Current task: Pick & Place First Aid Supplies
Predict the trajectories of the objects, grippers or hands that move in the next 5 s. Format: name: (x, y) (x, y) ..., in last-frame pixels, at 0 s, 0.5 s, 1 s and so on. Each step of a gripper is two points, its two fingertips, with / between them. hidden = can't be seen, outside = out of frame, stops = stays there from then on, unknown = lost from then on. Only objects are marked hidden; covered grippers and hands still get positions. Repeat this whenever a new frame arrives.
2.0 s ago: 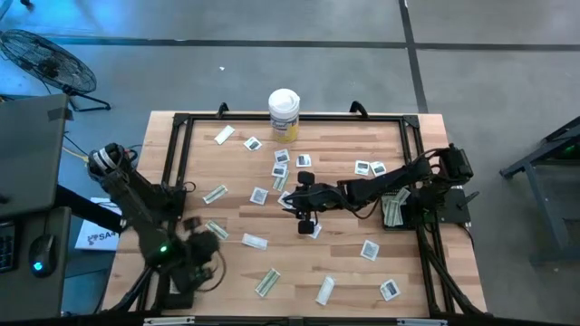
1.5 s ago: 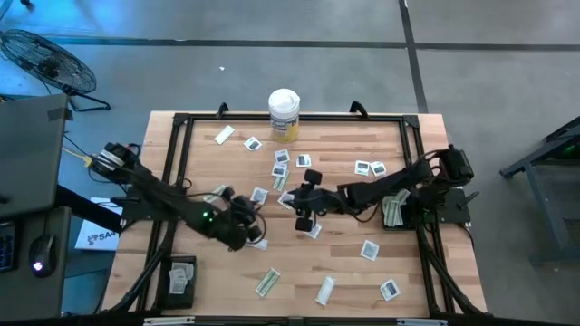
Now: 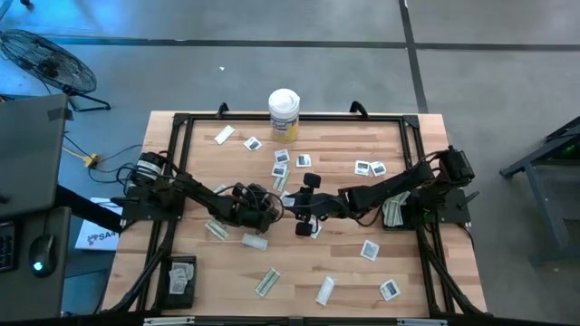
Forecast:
square white wipe packet: (259, 196) hidden hidden hidden hidden hidden hidden hidden hidden hidden (180, 272)
robot's left gripper: (264, 190)/(269, 194) (264, 193)/(265, 193) (235, 218)/(235, 218) (198, 245)/(198, 245) (186, 273)/(186, 273) (187, 268)/(187, 268) (191, 260)/(194, 266) (187, 270)/(187, 272) (198, 268)/(198, 269) (240, 236)/(240, 237) (261, 218)/(261, 219)
robot's right gripper: (284, 206)/(286, 197) (284, 206)/(286, 197) (284, 207)/(286, 198) (283, 205)/(285, 196) (283, 203)/(284, 195) (283, 202)/(284, 194) (282, 212)/(282, 203) (282, 216)/(283, 207) (290, 238)/(288, 230) (306, 237)/(305, 228) (306, 223)/(306, 215)

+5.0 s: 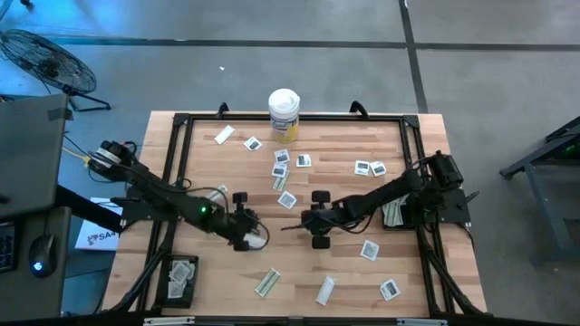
square white wipe packet: hidden hidden hidden hidden (309, 202) (309, 202) (309, 202) (309, 199) (305, 209) (299, 220) (299, 222)
robot's left gripper: (260, 220)/(260, 221) (271, 193)/(271, 194) (273, 183)/(274, 185) (272, 184)/(273, 185) (271, 185)/(271, 186) (271, 186)/(271, 187) (271, 186)/(271, 188) (272, 189)/(272, 190) (275, 204)/(275, 205) (280, 219)/(280, 221) (286, 215)/(282, 227)
robot's right gripper: (306, 225)/(306, 217) (310, 226)/(311, 218) (309, 219)/(310, 211) (310, 211)/(311, 204) (309, 214)/(312, 206) (310, 212)/(313, 205) (310, 213)/(313, 207) (315, 208)/(316, 206) (310, 213)/(310, 213) (299, 227)/(299, 227) (301, 231)/(301, 231)

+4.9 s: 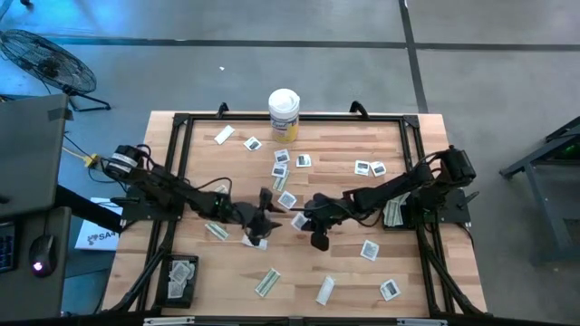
square white wipe packet: (300, 221) (297, 225) (292, 225) (287, 224) (262, 234) (223, 251) (184, 268) (182, 269) (181, 270) hidden (180, 270)
robot's left gripper: (286, 213)/(283, 224) (286, 218)/(280, 230) (290, 220)/(286, 232) (289, 228)/(288, 229) (271, 232)/(271, 232) (196, 269)/(196, 269) (173, 261)/(173, 262) (167, 269)/(171, 274) (201, 241)/(201, 242) (230, 210)/(230, 210) (233, 175)/(233, 176)
robot's right gripper: (301, 229)/(301, 229) (299, 232)/(299, 232) (291, 234)/(291, 234) (288, 229)/(288, 229) (285, 214)/(285, 207) (283, 199)/(283, 192) (282, 194)/(282, 187) (282, 195)/(283, 188) (286, 200)/(286, 193) (316, 203)/(318, 196) (314, 178)/(318, 174)

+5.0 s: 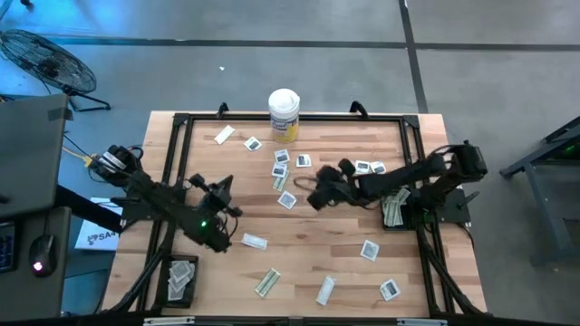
robot's left gripper: (233, 175)/(233, 176) (231, 169)/(231, 170) (231, 169)/(231, 170) (231, 169)/(231, 170) (231, 169)/(231, 170) (231, 169)/(231, 170) (231, 169)/(231, 170) (231, 169)/(231, 170) (231, 171)/(231, 171) (258, 204)/(258, 204) (277, 214)/(277, 223)
robot's right gripper: (314, 178)/(318, 174) (298, 156)/(302, 152) (301, 164)/(305, 160) (303, 186)/(305, 180) (302, 181)/(304, 176) (302, 182)/(305, 176) (299, 185)/(302, 180) (301, 188)/(305, 184) (302, 188)/(305, 185) (295, 202)/(295, 201) (284, 219)/(285, 219)

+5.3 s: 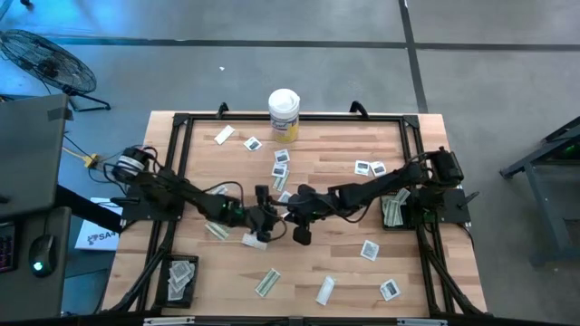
square white wipe packet: (287, 216) hidden hidden hidden hidden hidden hidden hidden (181, 269) stops
robot's left gripper: (284, 205)/(284, 218) (288, 212)/(288, 221) (284, 215)/(284, 215) (247, 232)/(247, 233) (174, 274)/(174, 274) (170, 275)/(170, 275) (169, 269)/(171, 271) (169, 274)/(174, 279) (233, 221)/(237, 227) (243, 201)/(247, 206) (242, 201)/(246, 205)
robot's right gripper: (284, 220)/(284, 220) (284, 218)/(284, 218) (283, 214)/(283, 213) (278, 209)/(279, 203) (276, 196)/(276, 190) (273, 188)/(274, 183) (273, 190)/(274, 184) (276, 190)/(276, 184) (280, 176)/(281, 171) stops

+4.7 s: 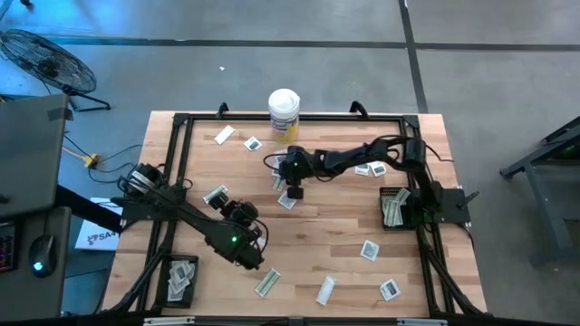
square white wipe packet: (279, 169) (281, 167) (283, 164) (284, 167) (285, 170) (285, 166) (285, 166) hidden (284, 186) (281, 185) (278, 176)
long wrapped adhesive bandage: (281, 180) (282, 176) (285, 173) (285, 177) (285, 180) (284, 177) (285, 177) (281, 193) (280, 198) (280, 198) (276, 187)
robot's left gripper: (241, 199)/(246, 204) (244, 201)/(249, 206) (247, 203)/(252, 207) (250, 201)/(254, 206) (248, 203)/(252, 207) (249, 203)/(253, 208) (256, 207)/(260, 212) stops
robot's right gripper: (280, 178)/(280, 173) (284, 174)/(285, 169) (288, 170)/(288, 170) (282, 181)/(282, 181) (286, 177)/(287, 172) (287, 177)/(288, 172) (288, 176)/(288, 176) (281, 196)/(281, 196) (281, 194)/(281, 192) (282, 197)/(280, 191) (283, 186)/(283, 181)

